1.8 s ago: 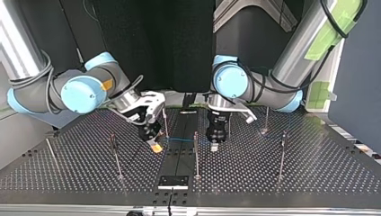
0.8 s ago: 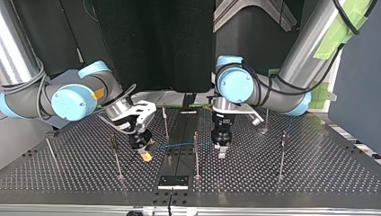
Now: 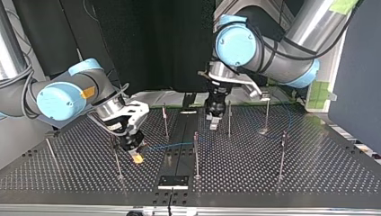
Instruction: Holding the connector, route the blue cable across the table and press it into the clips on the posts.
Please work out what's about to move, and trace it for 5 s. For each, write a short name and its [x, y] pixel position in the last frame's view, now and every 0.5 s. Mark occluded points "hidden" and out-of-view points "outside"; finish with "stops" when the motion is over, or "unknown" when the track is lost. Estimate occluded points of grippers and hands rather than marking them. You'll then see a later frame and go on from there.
robot's left gripper: [211, 124] [199, 123] [178, 121] [174, 121] [171, 135] [170, 141] [173, 145] [173, 148] [175, 145] [177, 135] [179, 127]
robot's right gripper: [142, 153] [139, 152] [137, 151] [137, 151] [137, 151] [137, 151] [137, 151] [137, 151] [138, 151] [140, 148] [143, 132]

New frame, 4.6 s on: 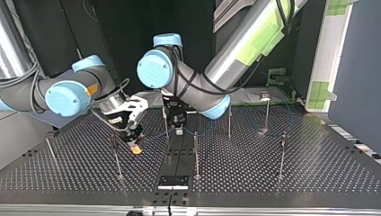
blue cable: [232, 116] [230, 115] [228, 113] [225, 112] [224, 111] [224, 111] [223, 112] [222, 113] [221, 114] [219, 115] [216, 115]
robot's left gripper: [179, 133] [178, 125] [179, 118] [183, 108] [184, 95] [183, 101] [178, 108] [182, 114] [180, 121] [182, 120] [177, 111]
robot's right gripper: [140, 144] [142, 130] [142, 117] [144, 103] [144, 102] [145, 100] [142, 102] [142, 103] [135, 110] [132, 112] [128, 111]

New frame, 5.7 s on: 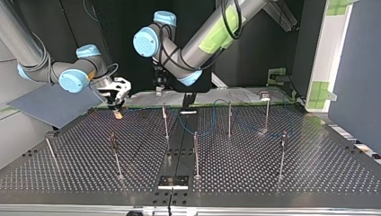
blue cable: [214, 116] [214, 116] [214, 116] [214, 116] [214, 116] [214, 116] [214, 116] [214, 116] [213, 118] [211, 120] [210, 122]
robot's left gripper: [161, 91] [147, 100] [147, 102] [146, 108] [147, 111] [149, 111] [150, 111] [149, 112] [144, 117] [135, 116] [129, 120]
robot's right gripper: [122, 112] [122, 111] [122, 112] [123, 112] [123, 112] [123, 112] [123, 112] [120, 116] [112, 120] [102, 124] [97, 127]

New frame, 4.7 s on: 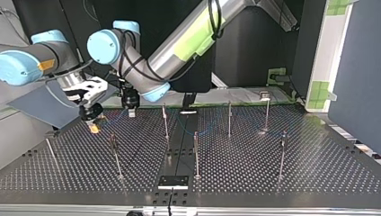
robot's left gripper: [131, 116] [126, 124] [133, 137] [132, 143] [131, 143] [139, 151] [138, 143] [137, 128] [140, 125] [144, 127] [147, 126]
robot's right gripper: [100, 125] [95, 129] [86, 137] [86, 138] [86, 141] [87, 145] stops

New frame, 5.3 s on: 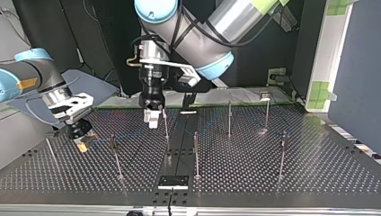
robot's left gripper: [150, 123] [154, 108] [165, 98] [176, 89] [184, 79] [194, 73] [211, 70] [220, 57] [225, 47] stops

